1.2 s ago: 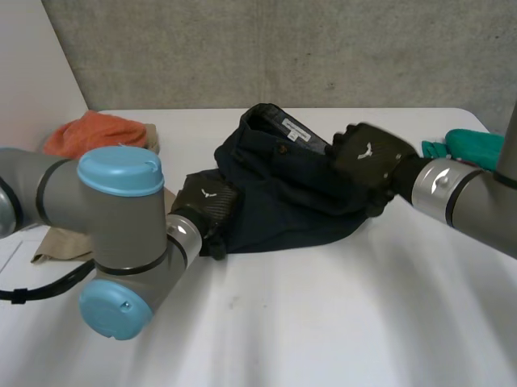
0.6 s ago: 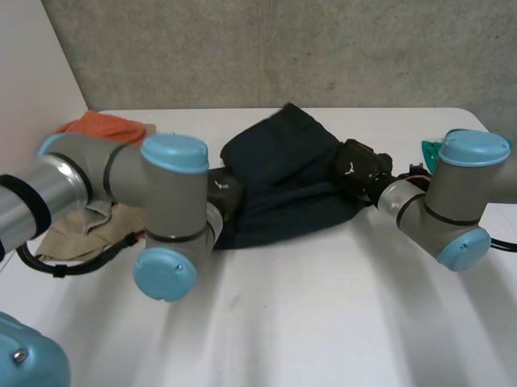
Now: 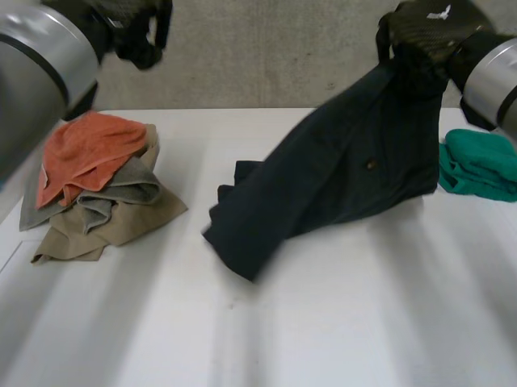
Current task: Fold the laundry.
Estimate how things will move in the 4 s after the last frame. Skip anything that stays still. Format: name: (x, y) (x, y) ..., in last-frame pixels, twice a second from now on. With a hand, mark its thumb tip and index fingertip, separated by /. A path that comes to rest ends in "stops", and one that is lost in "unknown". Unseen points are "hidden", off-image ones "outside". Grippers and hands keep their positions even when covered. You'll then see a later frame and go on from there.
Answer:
dark navy shorts: (339, 173) (327, 191) (307, 207) (282, 219) (271, 224) (273, 224) (276, 221) (252, 134) (269, 64)
left robot hand: (153, 58)/(160, 47) (208, 167)/(218, 150) (227, 214)/(238, 197) (194, 181)/(204, 167) (172, 208)/(185, 187) (173, 235)/(184, 213) (178, 220)/(188, 202) (110, 68)/(119, 53) outside
right robot hand: (400, 74)/(385, 65) (361, 100)/(346, 91) (343, 137)/(330, 127) (341, 177)/(331, 165) (319, 191)/(309, 176) (318, 192)/(308, 178) (323, 189)/(314, 175) (385, 80)/(372, 64) outside

